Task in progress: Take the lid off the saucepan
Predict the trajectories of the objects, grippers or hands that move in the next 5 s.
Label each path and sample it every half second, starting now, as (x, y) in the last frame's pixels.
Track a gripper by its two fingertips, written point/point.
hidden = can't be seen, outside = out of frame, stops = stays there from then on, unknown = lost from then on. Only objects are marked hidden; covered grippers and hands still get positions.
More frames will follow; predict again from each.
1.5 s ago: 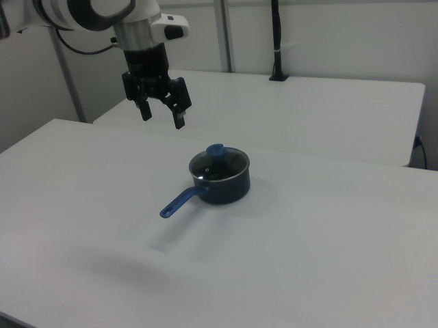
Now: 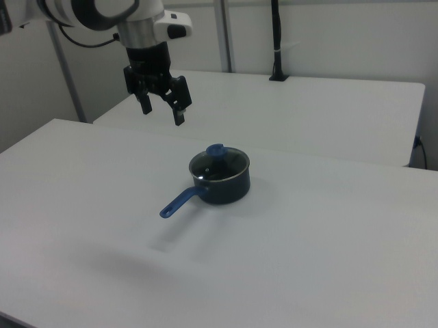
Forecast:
gripper: (181, 123)/(151, 113) (195, 120)/(170, 106) (196, 130)/(176, 116) (209, 148)/(193, 136) (224, 155)/(210, 143) (231, 166)/(217, 155) (233, 159)/(219, 149) (231, 149)/(217, 138) (223, 159)/(209, 148) (223, 161)/(212, 153) (224, 161)/(212, 151)

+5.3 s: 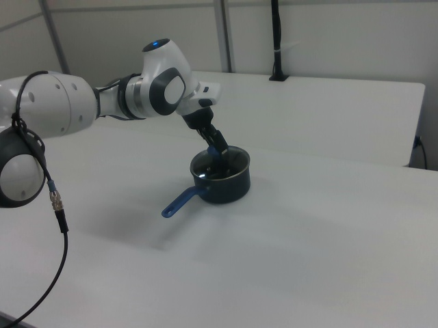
glass lid with blue knob: (220, 161) (220, 162) (220, 161) (216, 152) (204, 147) (178, 152) (150, 174) (123, 195) (108, 212) (117, 218) (123, 221)
gripper: (227, 158)/(215, 148) (228, 157)/(218, 148) (228, 157)/(218, 148) (226, 143)/(216, 134) (214, 139)/(204, 129) (183, 144)/(171, 134) (145, 166)/(131, 156) (124, 187)/(110, 179) (116, 200)/(101, 193) (127, 211)/(113, 203) (133, 213)/(120, 205)

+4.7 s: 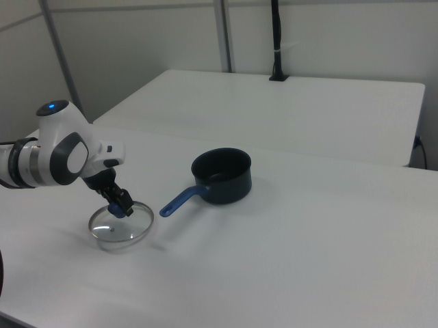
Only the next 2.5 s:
gripper: (130, 213)/(116, 204) (135, 212)/(121, 203) (136, 211)/(122, 203) (139, 212)/(122, 202) (138, 196)/(120, 185) (145, 151)/(116, 142)

